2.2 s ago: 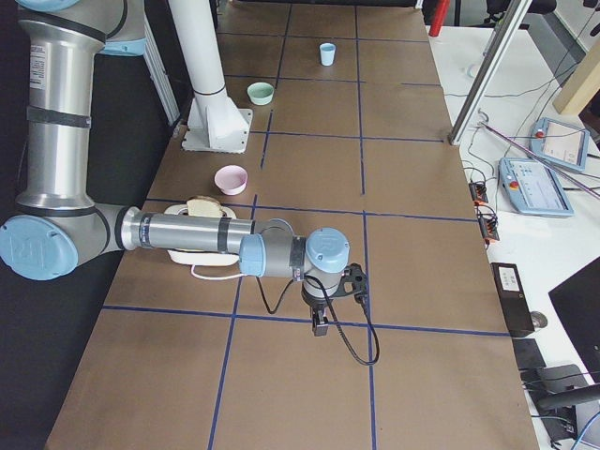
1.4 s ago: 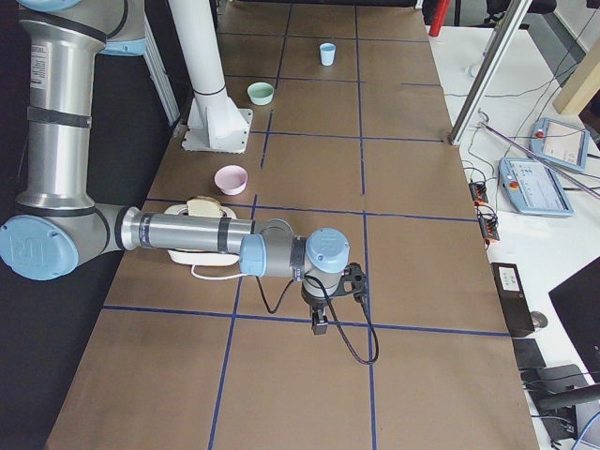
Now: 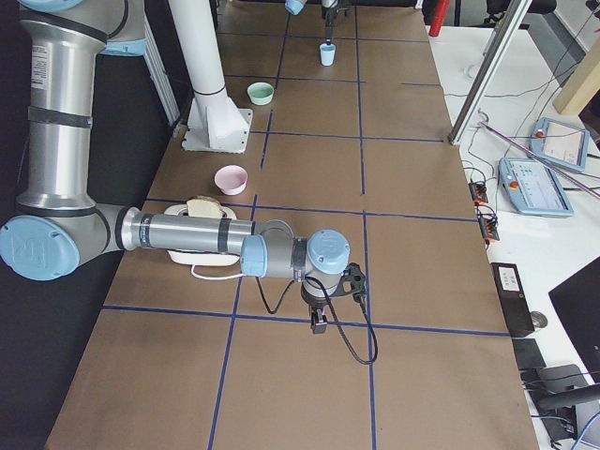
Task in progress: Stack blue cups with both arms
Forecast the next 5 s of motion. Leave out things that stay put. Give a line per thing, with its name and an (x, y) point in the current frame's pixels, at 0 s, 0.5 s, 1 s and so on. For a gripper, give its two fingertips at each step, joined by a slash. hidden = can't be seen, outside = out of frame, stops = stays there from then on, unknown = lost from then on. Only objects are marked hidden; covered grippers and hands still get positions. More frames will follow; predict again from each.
light blue cup: (327, 54) (326, 54) (325, 55) (328, 65) (335, 83) (328, 114) (325, 125) stops
robot's left gripper: (331, 36)/(329, 45) (326, 44)/(324, 53) (325, 53)/(325, 54) (333, 60)/(334, 60) (334, 82)/(334, 83) (324, 116)/(324, 117) (322, 121)/(323, 126) (332, 92)/(333, 103) (351, 37)/(346, 47) outside/(343, 4) outside
robot's right gripper: (309, 294)/(315, 326) (309, 295)/(314, 327) (309, 295)/(314, 327) (309, 295)/(314, 327) (309, 294)/(314, 327) (309, 294)/(314, 326) (309, 294)/(314, 326) (311, 292)/(317, 324) (314, 290)/(320, 322) (325, 280)/(329, 311) (330, 249)/(331, 277)

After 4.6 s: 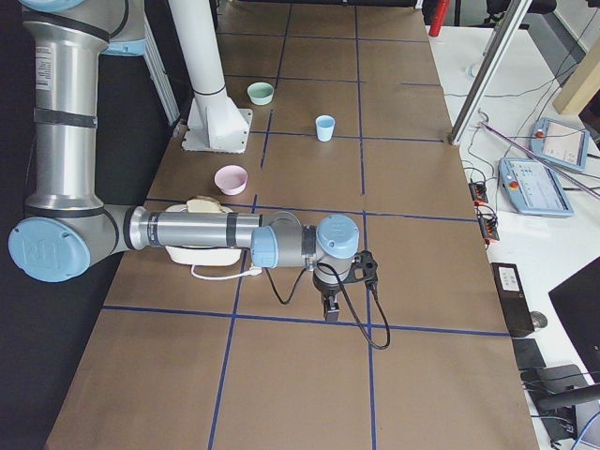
light blue cup: hidden (313, 256) (315, 255) (317, 254) (320, 253) (331, 215) (344, 155) (335, 130) (328, 112) (326, 118) (325, 121)
robot's right gripper: (327, 275)/(331, 306) (329, 246)/(330, 274) (320, 251)/(321, 278) (312, 260)/(313, 284) (316, 265)/(316, 271) (335, 227)/(334, 228) (341, 156)/(341, 156) (330, 118)/(330, 119) (324, 115)/(323, 115) (324, 113)/(323, 113) (327, 109)/(323, 118)

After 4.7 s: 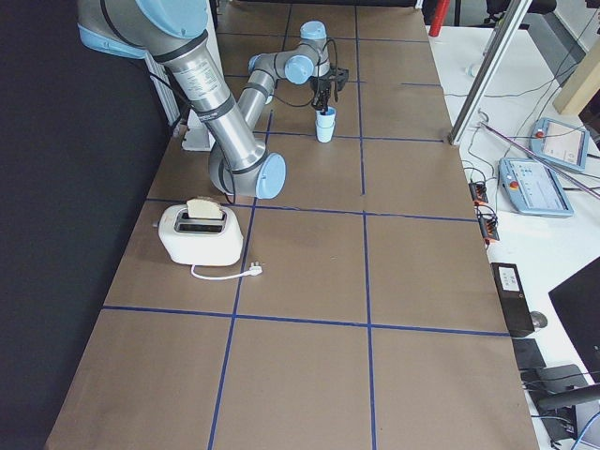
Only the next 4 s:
robot's right gripper: (325, 113)/(324, 115) (331, 106)/(324, 119) (355, 129)/(351, 147) (357, 207)/(363, 231) (299, 282)/(306, 314) (283, 294)/(287, 327) stops

